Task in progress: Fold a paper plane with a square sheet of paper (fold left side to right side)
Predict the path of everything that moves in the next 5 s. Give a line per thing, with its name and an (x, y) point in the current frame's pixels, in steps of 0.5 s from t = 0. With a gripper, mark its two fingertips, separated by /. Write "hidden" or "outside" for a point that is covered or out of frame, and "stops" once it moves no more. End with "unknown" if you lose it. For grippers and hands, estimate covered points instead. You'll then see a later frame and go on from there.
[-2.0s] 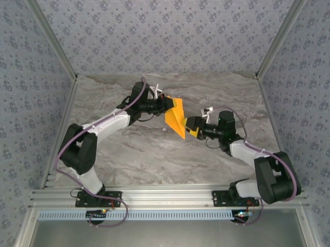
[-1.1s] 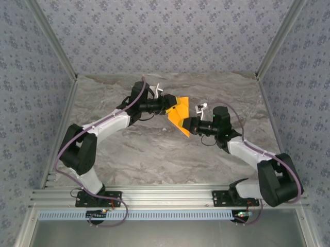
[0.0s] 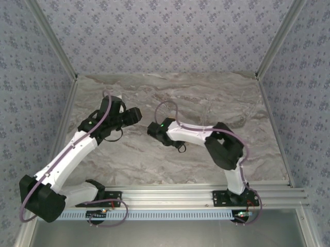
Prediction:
robot's left gripper: (127, 118)/(138, 114) (133, 124)/(144, 119) (157, 136)/(166, 132) (171, 134)/(175, 132) (170, 130)/(170, 130) (169, 128)/(169, 128) (169, 130)/(169, 130) (159, 132)/(166, 131) (168, 148)/(178, 152) (173, 149)/(184, 155) (174, 153)/(181, 157)
robot's right gripper: (187, 136)/(188, 135) (178, 153)/(184, 145) (180, 141)/(195, 136) (194, 133)/(207, 137) (186, 133)/(198, 135) (178, 128)/(183, 129) (177, 130)/(178, 130) (181, 135)/(181, 135) stops

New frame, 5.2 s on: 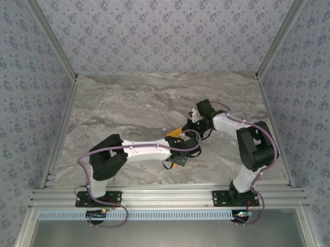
robot's left gripper: (174, 154)/(180, 157) (175, 156)/(178, 158) (178, 157)/(178, 157) (176, 153)/(176, 153) (179, 150)/(179, 150) (181, 150)/(181, 150) (181, 151)/(181, 151) (179, 150)/(181, 149) (171, 138)/(174, 136) (174, 138)/(177, 137) (177, 136)/(177, 136)
robot's right gripper: (181, 136)/(181, 136) (181, 136)/(181, 136) (181, 133)/(184, 135) (190, 129)/(199, 133) (185, 140)/(192, 143) (180, 140)/(187, 142) (179, 138)/(185, 141) (179, 139)/(185, 141) (179, 139)/(185, 141) (179, 139)/(185, 141) (180, 135)/(188, 139)

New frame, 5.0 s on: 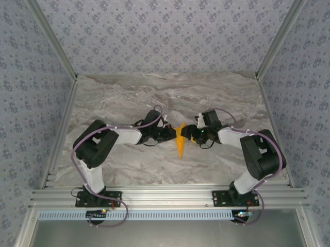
robot's right gripper: (180, 135)/(188, 139) (178, 125)/(186, 130) (176, 126)/(184, 131) (175, 127)/(185, 132) (175, 128)/(184, 132) (175, 128)/(184, 132) (174, 128)/(184, 132) (178, 123)/(185, 126) (176, 130)/(180, 132) (177, 131)/(180, 133) (178, 133)/(181, 134)

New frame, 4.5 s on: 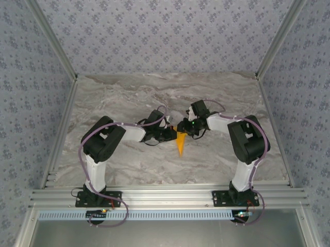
robot's left gripper: (177, 138)/(177, 138) (177, 138)/(177, 138) (169, 139)/(172, 138) (183, 143)/(185, 143) (183, 148)/(184, 148) (182, 151)/(184, 151) stops
robot's right gripper: (177, 131)/(180, 133) (178, 133)/(181, 134) (179, 134)/(181, 135) (179, 134)/(181, 135) (179, 134)/(181, 135) (179, 134)/(181, 135) (180, 133)/(182, 134) (184, 135)/(185, 136) (180, 138)/(180, 139) (180, 133)/(180, 133) (181, 126)/(182, 127)

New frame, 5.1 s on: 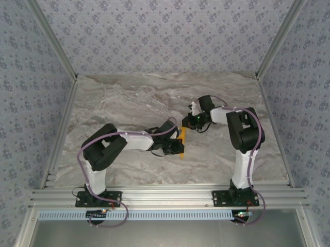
robot's left gripper: (183, 152)/(183, 152) (183, 152)/(183, 152) (183, 152)/(183, 152) (181, 152)/(182, 152) (184, 151)/(185, 150) (184, 154)/(186, 154) (182, 157)/(183, 157) (182, 158)/(183, 158) (182, 162)/(183, 162) (180, 157)/(181, 157) (178, 149)/(179, 149)
robot's right gripper: (181, 126)/(182, 126) (186, 118)/(187, 118) (181, 135)/(181, 135) (181, 138)/(181, 138) stops

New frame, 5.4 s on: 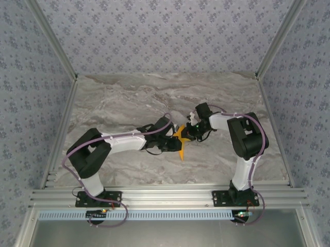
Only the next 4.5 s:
robot's left gripper: (179, 148)/(181, 148) (180, 152)/(181, 152) (183, 149)/(184, 149) (182, 153)/(183, 153) (181, 156)/(182, 156) (178, 149)/(178, 149) (182, 153)/(183, 153) stops
robot's right gripper: (180, 139)/(181, 139) (180, 139)/(181, 139) (180, 139)/(181, 139) (180, 139)/(181, 139) (180, 139)/(181, 139) (180, 139)/(181, 139) (180, 139)/(181, 139) (182, 130)/(183, 130) (180, 139)/(181, 140) (180, 132)/(181, 132)

